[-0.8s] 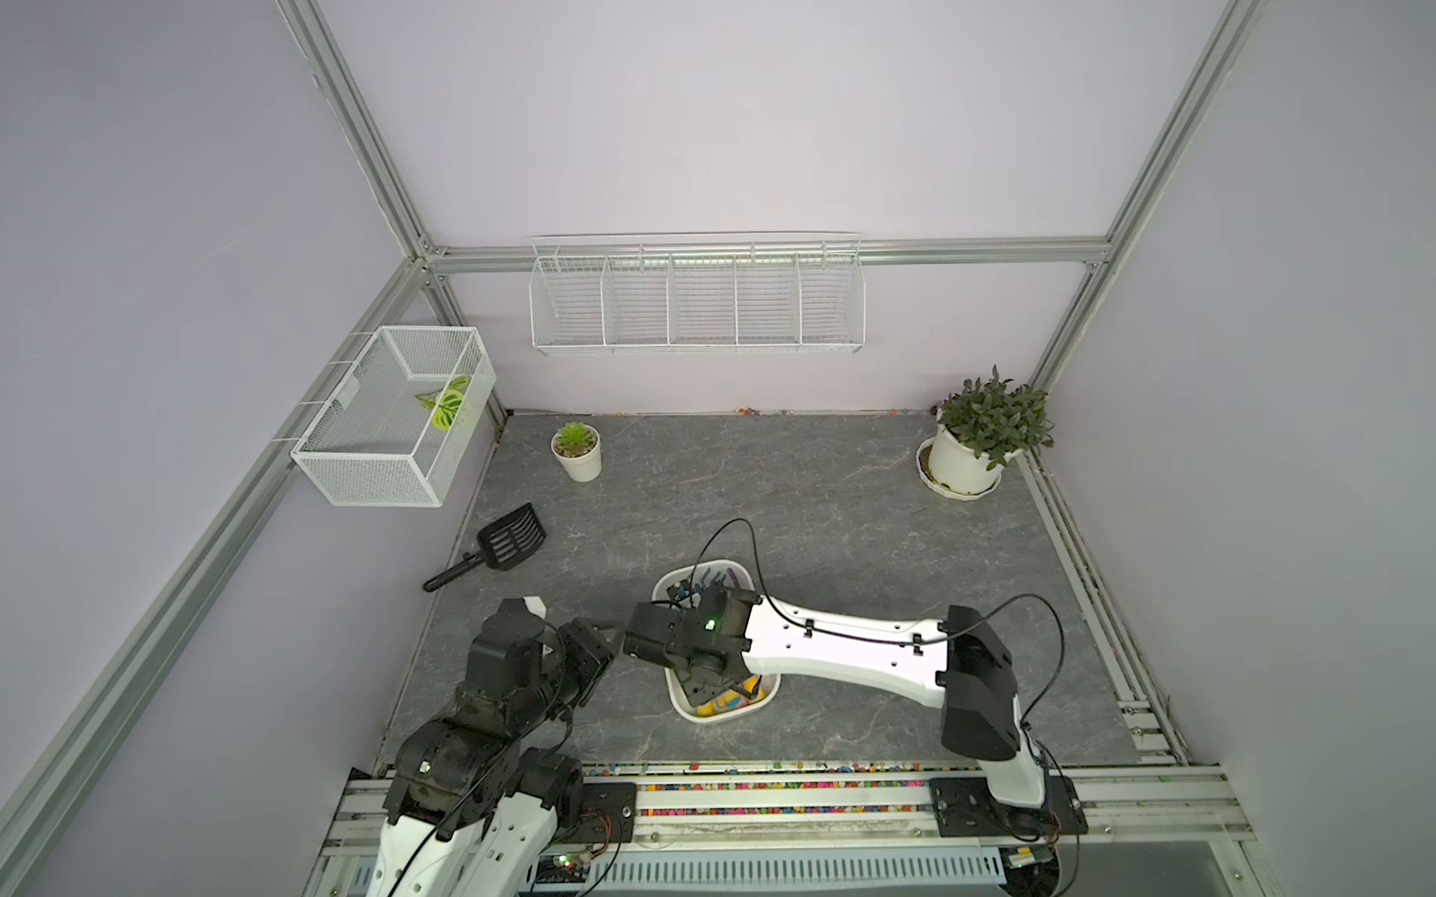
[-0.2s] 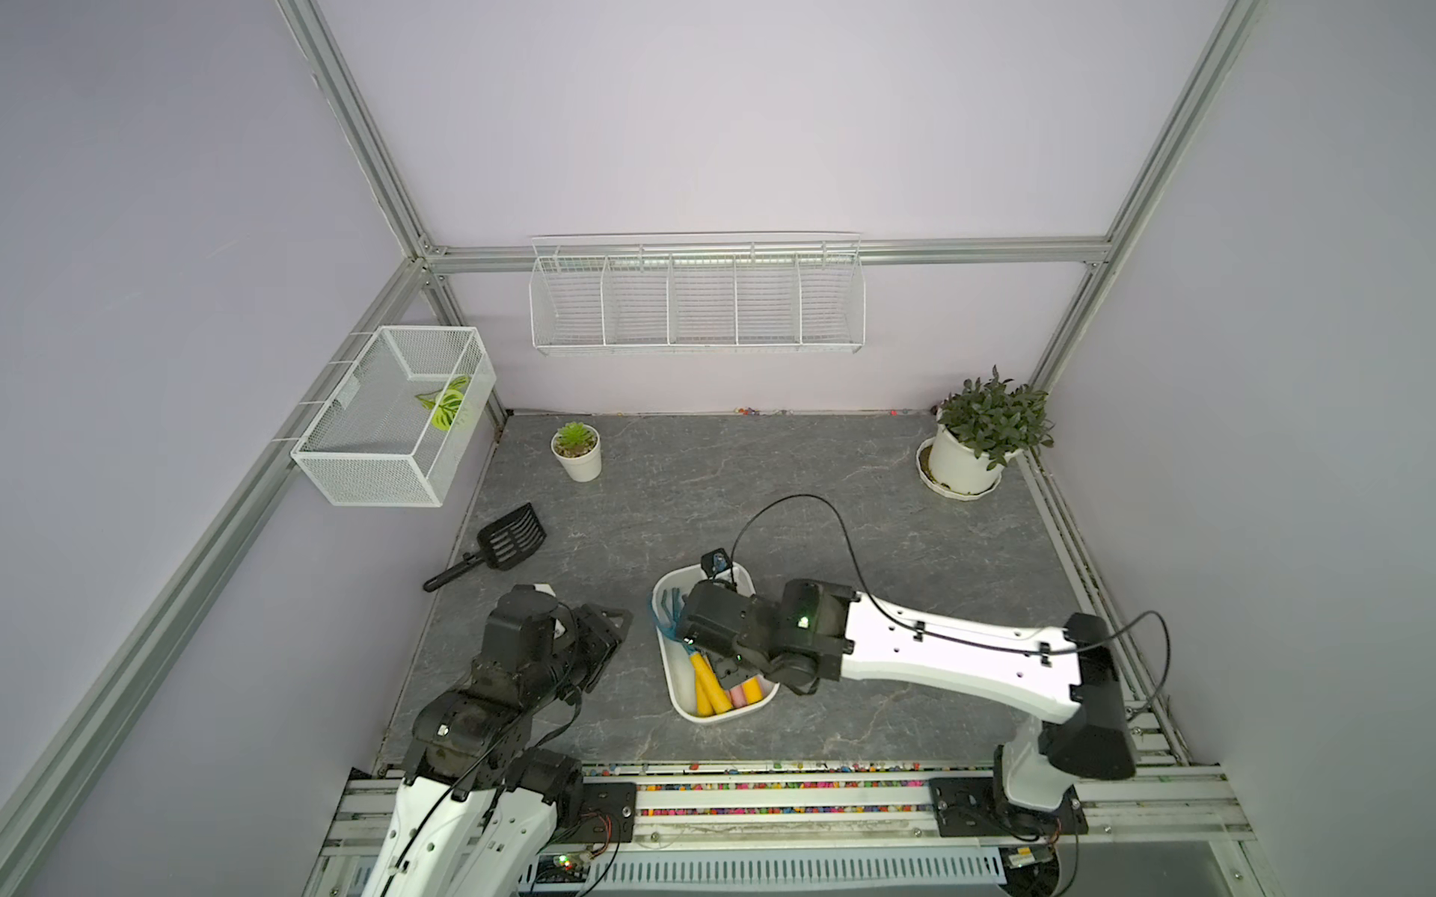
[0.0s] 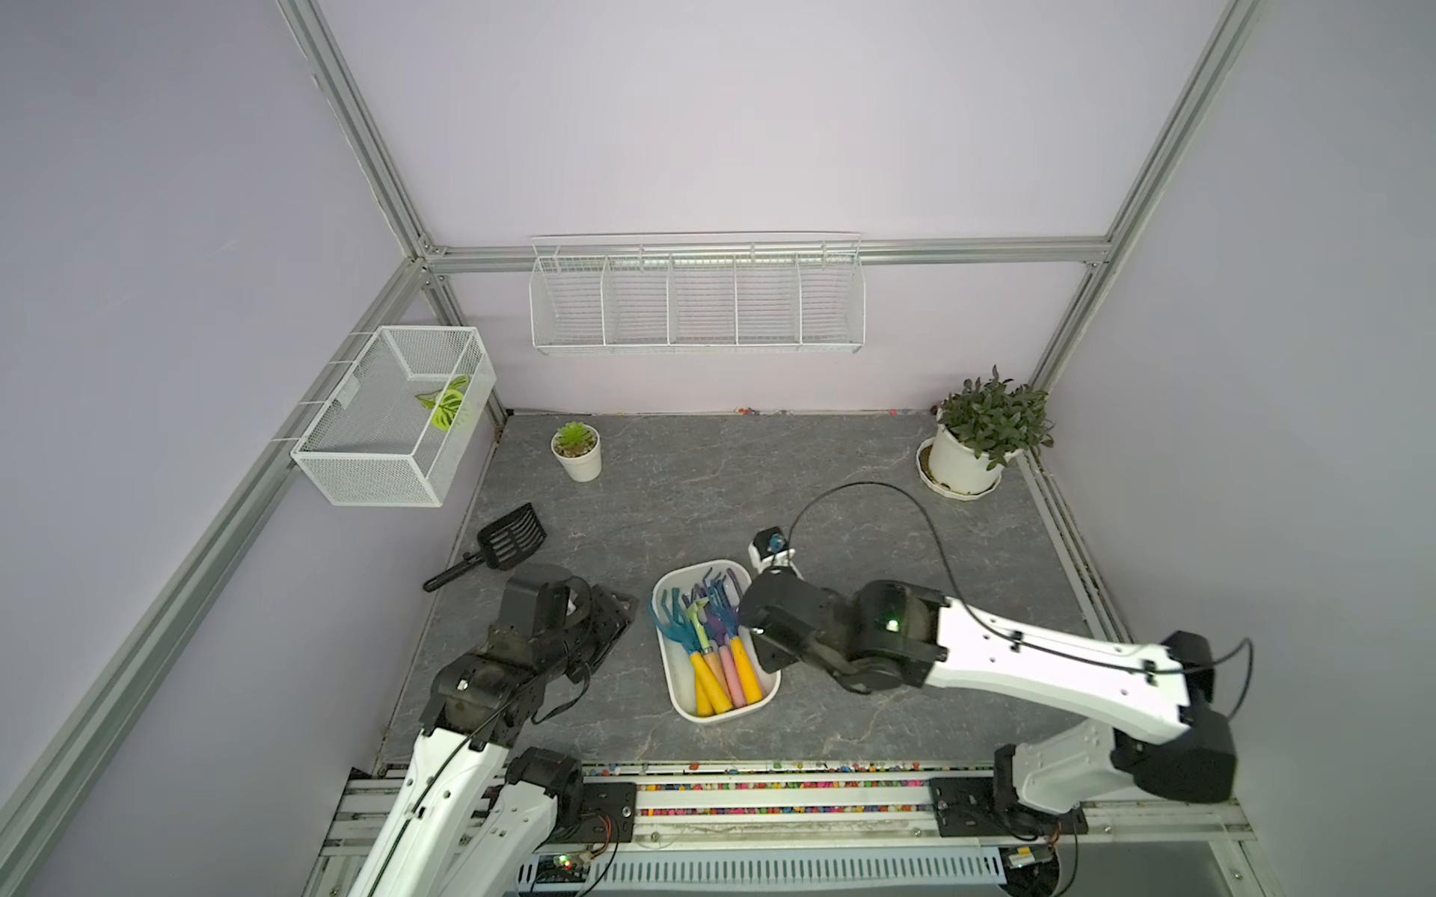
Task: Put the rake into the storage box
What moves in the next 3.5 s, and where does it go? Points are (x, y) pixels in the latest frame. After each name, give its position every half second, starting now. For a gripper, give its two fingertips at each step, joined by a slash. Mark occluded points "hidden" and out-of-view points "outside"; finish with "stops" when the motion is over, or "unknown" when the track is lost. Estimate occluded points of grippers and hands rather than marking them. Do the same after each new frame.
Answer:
robot's left gripper: (616, 627)/(636, 600) (576, 549)/(608, 524) (522, 568)/(576, 541) (515, 571)/(572, 544) (516, 538)/(571, 515) stops
robot's right gripper: (745, 621)/(778, 610) (854, 543)/(920, 541) (944, 521)/(1010, 534) (972, 552)/(1030, 572) (957, 525)/(1012, 541) (942, 528)/(997, 539) stops

